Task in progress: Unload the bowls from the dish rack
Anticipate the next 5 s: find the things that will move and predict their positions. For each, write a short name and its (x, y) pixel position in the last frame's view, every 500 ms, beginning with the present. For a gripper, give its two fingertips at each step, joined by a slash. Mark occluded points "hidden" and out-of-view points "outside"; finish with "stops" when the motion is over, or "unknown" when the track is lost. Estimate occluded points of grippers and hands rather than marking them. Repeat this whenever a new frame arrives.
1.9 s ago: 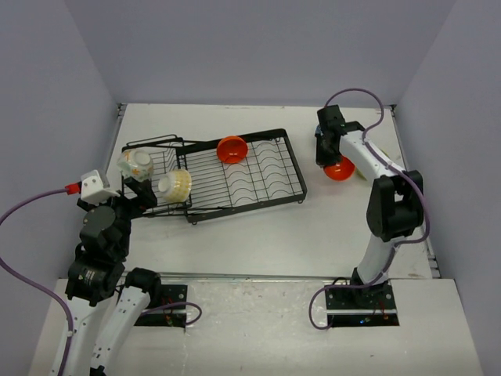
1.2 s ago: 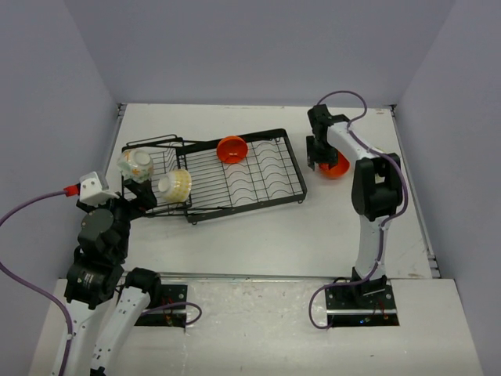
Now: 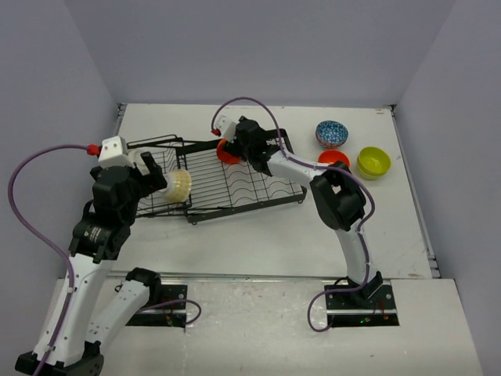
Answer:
orange bowl: (232, 150) (232, 150) (232, 149) (234, 146) (236, 145) (242, 114) (334, 120) (331, 155) (330, 163) (326, 164) (325, 164)
robot's left gripper: (127, 176)/(159, 167) (126, 186)/(157, 176) (127, 185)/(158, 176) stops
robot's right gripper: (242, 146)/(253, 129) (239, 138)/(242, 134) (241, 139)/(242, 138) (245, 138)/(246, 137) (248, 138)/(249, 137) (262, 108)/(263, 108) (359, 129)/(360, 129) (345, 167)/(346, 167) (343, 171)/(344, 172) (339, 170)/(342, 171) (338, 171)/(340, 172)

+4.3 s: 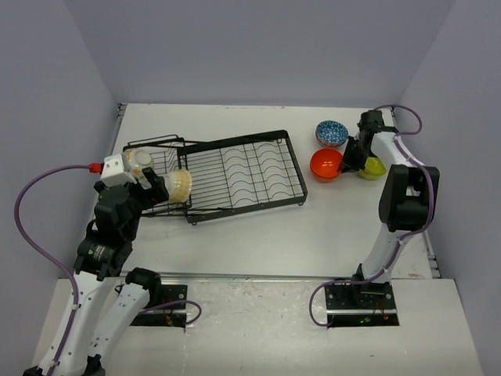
robot's left gripper: (131, 186)/(162, 178) (131, 186)/(162, 178) (131, 186)/(162, 178) (128, 184)/(158, 173) (116, 174)/(144, 155) (113, 190)/(144, 175) stops
robot's right gripper: (339, 170)/(342, 172) (338, 169)/(341, 171) (335, 167)/(342, 171) (313, 147)/(337, 152) (231, 186)/(237, 187) (197, 180)/(201, 187) (189, 180)/(192, 185) (187, 181)/(189, 186) (184, 181)/(185, 186) (181, 180)/(181, 184) (178, 182)/(178, 184)

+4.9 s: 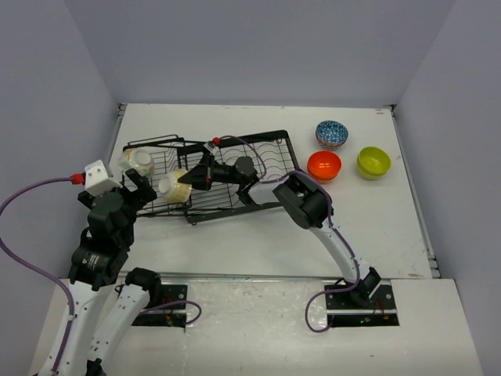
yellow dotted bowl: (175, 186) (173, 186) (168, 185) (225, 192) (294, 200) (355, 209) (355, 215) (352, 215) stops
robot's left gripper: (114, 191)/(144, 177) (113, 191)/(143, 177) (112, 191)/(142, 177) (110, 192)/(140, 177) (111, 192)/(141, 178) (114, 189)/(145, 176) (114, 190)/(144, 177) (124, 186)/(153, 171) (85, 175)/(100, 148) (105, 183)/(113, 162) (108, 170)/(114, 155)
robot's right gripper: (178, 182)/(178, 183) (175, 182)/(175, 183) (170, 178)/(170, 179) (172, 172)/(172, 173) (279, 144)/(280, 144) (340, 206)/(341, 206) (340, 214)/(341, 214) (320, 199)/(349, 202) (302, 204)/(326, 202) (294, 211)/(313, 202) (294, 220)/(307, 205)

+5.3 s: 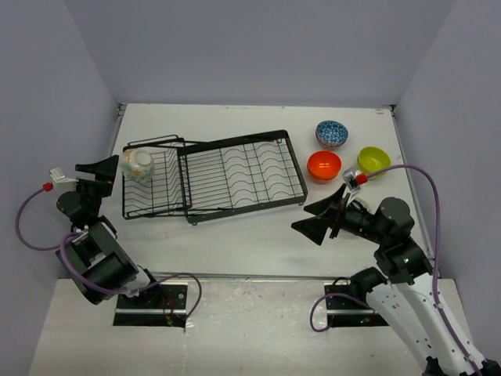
robot's left gripper: (112, 171)/(116, 156) (112, 170)/(115, 156) (119, 168)/(121, 154) (118, 165)/(120, 152) (121, 164)/(123, 151) (122, 162)/(122, 151) (124, 163)/(122, 153) (125, 164)/(122, 154) stops

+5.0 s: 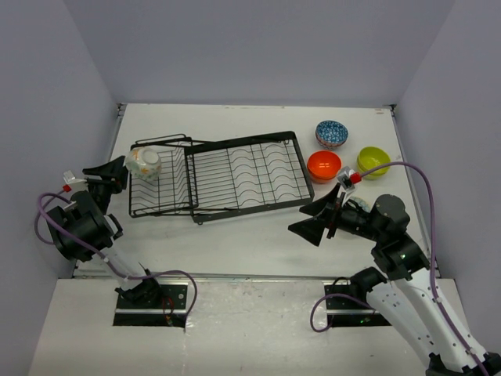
white floral bowl: (143, 164) (143, 164) (143, 164) (144, 164) (146, 162) (149, 160) (152, 157) (154, 157) (156, 156) (163, 155) (167, 153)
robot's left gripper: (128, 166)/(124, 157) (129, 165)/(125, 156) (129, 165)/(125, 156) (130, 164)/(126, 156) (132, 163)/(128, 155) (134, 158)/(130, 151) (139, 154)/(135, 146) (140, 153)/(137, 147) (143, 152)/(140, 147) (150, 151)/(147, 146) (153, 148)/(152, 143)

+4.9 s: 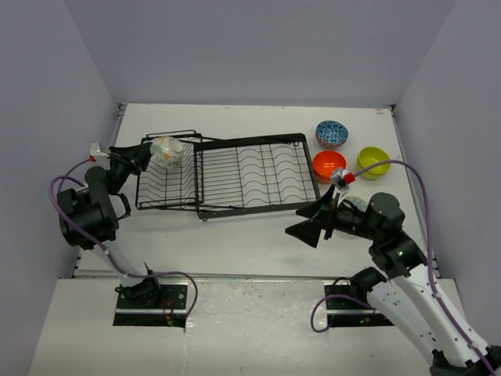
white floral bowl: (166, 153) (168, 152) (172, 150) (172, 150) (172, 150) (172, 150) hidden (175, 148) (176, 146) (190, 137) (249, 168)
robot's left gripper: (153, 148)/(151, 143) (156, 147)/(154, 143) (160, 143)/(160, 139) (165, 138)/(165, 135) (169, 135)/(172, 131) (171, 118)/(184, 112) (167, 163)/(178, 154) (164, 163)/(170, 152) (166, 165)/(167, 162) (165, 149)/(165, 148) (242, 166)/(243, 166)
robot's right gripper: (286, 229)/(295, 212) (286, 229)/(295, 212) (287, 229)/(296, 212) (287, 230)/(296, 212) (287, 230)/(296, 212) (287, 229)/(296, 212) (287, 228)/(297, 210) (286, 229)/(296, 211) (286, 228)/(296, 211) (285, 228)/(295, 211) (292, 195)/(311, 188)

